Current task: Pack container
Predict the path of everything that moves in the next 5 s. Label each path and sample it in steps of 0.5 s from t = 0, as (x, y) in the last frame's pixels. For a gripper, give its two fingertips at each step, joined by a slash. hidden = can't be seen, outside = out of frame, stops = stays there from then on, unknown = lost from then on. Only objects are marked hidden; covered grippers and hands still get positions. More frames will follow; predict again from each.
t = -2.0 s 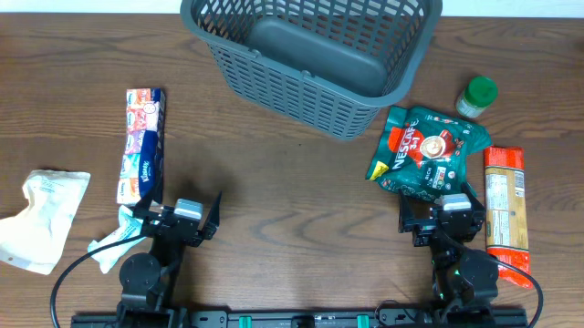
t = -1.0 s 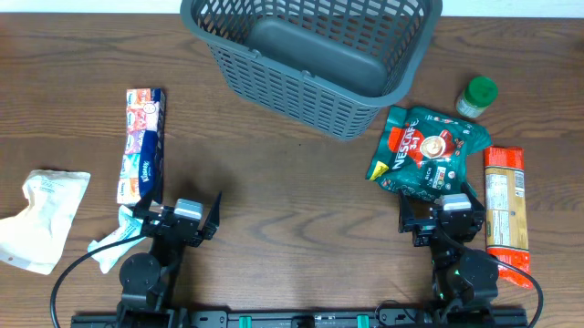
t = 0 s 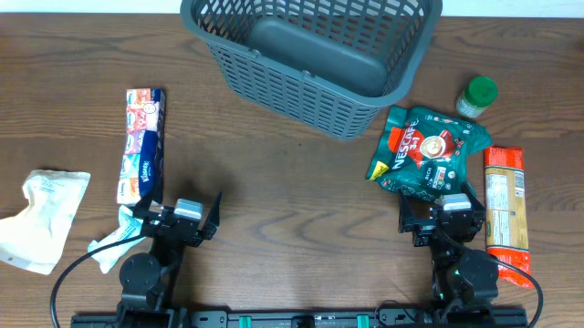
robot's left gripper: (162, 180)/(211, 193) (165, 181)/(214, 192) (169, 184)/(214, 189) (164, 194)/(211, 196) (141, 149)/(200, 146) (172, 115)/(180, 115) (213, 61)/(213, 61) (239, 31)/(239, 32) (249, 32)/(250, 32) (248, 39)/(248, 39) (246, 46)/(247, 47)
robot's right gripper: (406, 191)/(457, 186) (406, 191)/(456, 186) (405, 188)/(450, 189) (388, 200)/(429, 195) (386, 201)/(431, 201) (394, 192)/(394, 192) (357, 162)/(357, 162) (336, 152)/(336, 152) (346, 148)/(346, 148) (363, 124)/(363, 124) (370, 117)/(371, 117)

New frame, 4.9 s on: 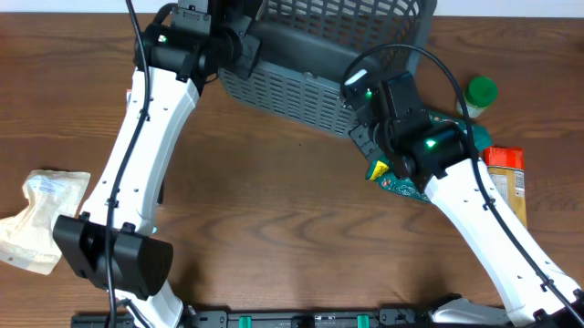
grey plastic basket: (310, 56) (304, 56) (299, 56) (294, 56) (290, 58) stops
robot's left gripper: (247, 45)/(247, 45) (248, 52)/(248, 53) (251, 67)/(251, 67) (250, 72)/(251, 72) (250, 74)/(251, 74) (236, 59)/(266, 72) (226, 49)/(258, 62) (169, 73)/(212, 84) (158, 109)/(186, 110) (179, 121)/(180, 122) (192, 116)/(193, 116)
robot's right gripper: (368, 119)/(369, 118) (379, 109)/(379, 109) (394, 100)/(394, 100) (394, 98)/(396, 97) (393, 99)/(397, 97) (374, 120)/(404, 106) (382, 118)/(382, 118) (366, 115)/(366, 115) (406, 48)/(406, 48) (386, 57)/(386, 57) (384, 60)/(384, 60)

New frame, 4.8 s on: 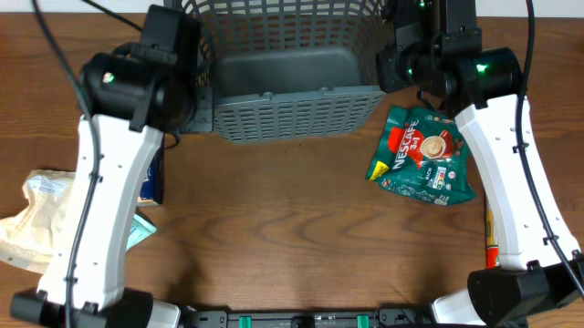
green Nescafe coffee bag: (426, 155) (426, 155) (426, 155) (426, 155) (426, 155) (426, 155) (426, 155) (426, 155) (421, 150) (447, 122) (467, 75)
robot's left gripper: (187, 115)/(188, 115) (195, 116)/(196, 116) (197, 110)/(198, 110) (196, 107)/(200, 107) (153, 99)/(201, 99) (88, 117)/(155, 109) (92, 115)/(158, 118) (82, 117)/(148, 118) (86, 117)/(152, 118) stops
robot's right gripper: (384, 59)/(384, 59) (385, 65)/(385, 65) (383, 72)/(383, 72) (382, 75)/(384, 75) (358, 51)/(405, 26) (466, 68)/(529, 84) (448, 107)/(496, 129) (433, 147)/(471, 165) (417, 152)/(437, 160) (431, 157)/(435, 159) (496, 73)/(503, 73)

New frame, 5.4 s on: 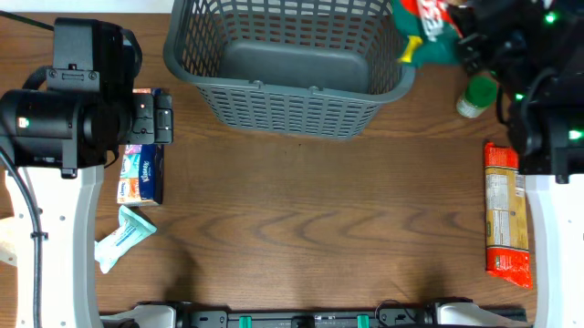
green Nescafe coffee bag: (438, 20) (327, 44) (327, 65) (328, 72) stops
robot's right gripper: outside (338, 57)/(341, 53) (323, 81)/(332, 65) outside (524, 45)/(576, 72) (475, 81)/(513, 105) (475, 72)/(511, 95) (477, 70)/(513, 95) (463, 90)/(496, 113) (461, 90)/(489, 109) (466, 94)/(486, 107)

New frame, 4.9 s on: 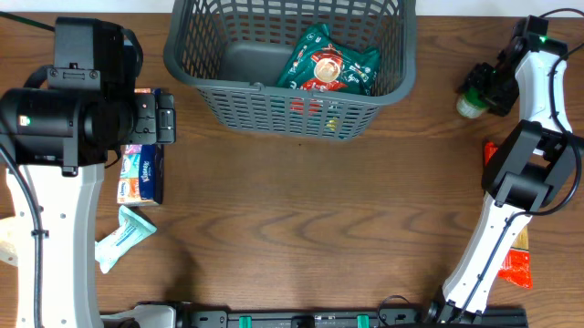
small jar with green lid: (475, 98) (477, 99) (477, 100) (486, 88) (416, 79) (346, 70) (290, 62) hidden hidden hidden hidden
robot's left gripper: (96, 118)/(161, 118) (96, 118)/(161, 118) (96, 118)/(161, 118) (96, 118)/(161, 118) (96, 119)/(161, 118) (96, 120)/(161, 120) (96, 120)/(161, 120) (96, 123)/(161, 122) (96, 123)/(161, 122) (74, 113)/(140, 102) (11, 150)/(71, 112)
robot's right gripper: (464, 93)/(487, 108) (468, 95)/(486, 107) (467, 96)/(485, 108) (479, 79)/(499, 91) outside (301, 34)/(316, 9) (286, 73)/(297, 54) (287, 79)/(311, 45) (483, 45)/(532, 62) (511, 129)/(563, 158) (488, 191)/(538, 219)

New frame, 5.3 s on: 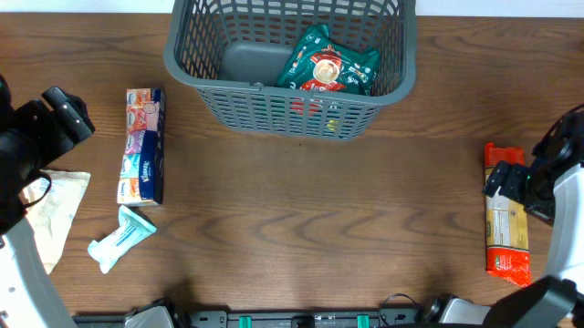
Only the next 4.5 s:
orange spaghetti packet: (506, 215) (506, 215) (506, 215) (502, 210) (491, 176) (470, 82) (403, 28) (332, 42) (302, 66) (290, 73)
robot's left gripper: (14, 150)/(72, 111) (13, 149)/(73, 112) (11, 149)/(72, 113) (11, 149)/(72, 113) (11, 150)/(73, 115) (13, 153)/(75, 118) (15, 157)/(78, 123) (16, 159)/(79, 125) (17, 160)/(79, 126) (16, 156)/(84, 130)
robot's right gripper: (493, 192)/(542, 216) (489, 195)/(536, 208) (487, 184)/(531, 196) (497, 179)/(508, 182) (493, 168)/(494, 168) (492, 10)/(494, 10) outside (298, 19)/(299, 17) (279, 47)/(300, 15) outside

